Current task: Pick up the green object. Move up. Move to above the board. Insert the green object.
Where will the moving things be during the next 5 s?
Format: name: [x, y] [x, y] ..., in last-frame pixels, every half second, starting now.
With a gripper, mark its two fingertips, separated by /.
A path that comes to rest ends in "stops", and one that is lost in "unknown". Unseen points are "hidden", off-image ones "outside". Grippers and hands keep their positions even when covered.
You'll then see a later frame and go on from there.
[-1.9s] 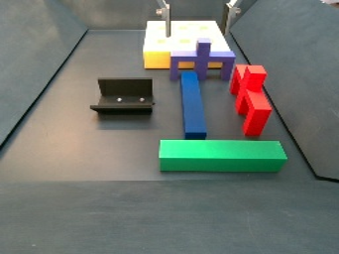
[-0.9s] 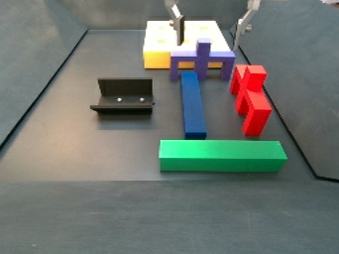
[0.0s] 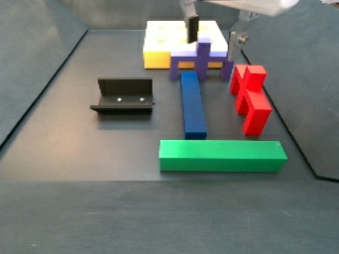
gripper: [192, 40]/[229, 56] [207, 49]/[237, 70] [225, 69]/[249, 97] [228, 99]/[250, 134] [228, 109]/[249, 148] [224, 121]/[242, 159] [226, 125]/[240, 163] [226, 129]/[239, 166] [227, 134]/[239, 171] [224, 136]/[235, 173] [224, 137]/[234, 173]

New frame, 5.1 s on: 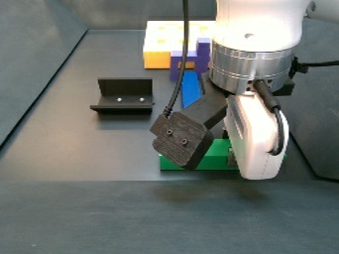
green rectangular bar: [222, 154] [219, 150] [219, 149] [219, 148] [254, 91] [289, 34] [310, 0] hidden hidden hidden hidden
gripper: [225, 142]/[232, 165] [223, 141]/[228, 157] [224, 141]/[228, 157] [223, 139]/[228, 155] [229, 120]/[235, 136] [254, 37]/[265, 50] outside outside outside outside outside

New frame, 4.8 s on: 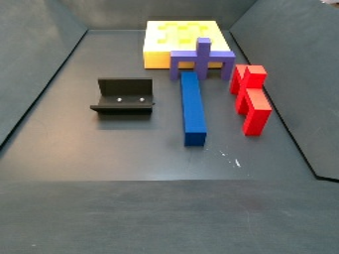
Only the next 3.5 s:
green rectangular bar: hidden hidden hidden [193, 1] [194, 13] [197, 22] [200, 27] [201, 28]
gripper: outside outside outside outside [185, 8]/[198, 8] [188, 18]/[200, 18] [191, 23]/[203, 23] [191, 24]/[203, 24]

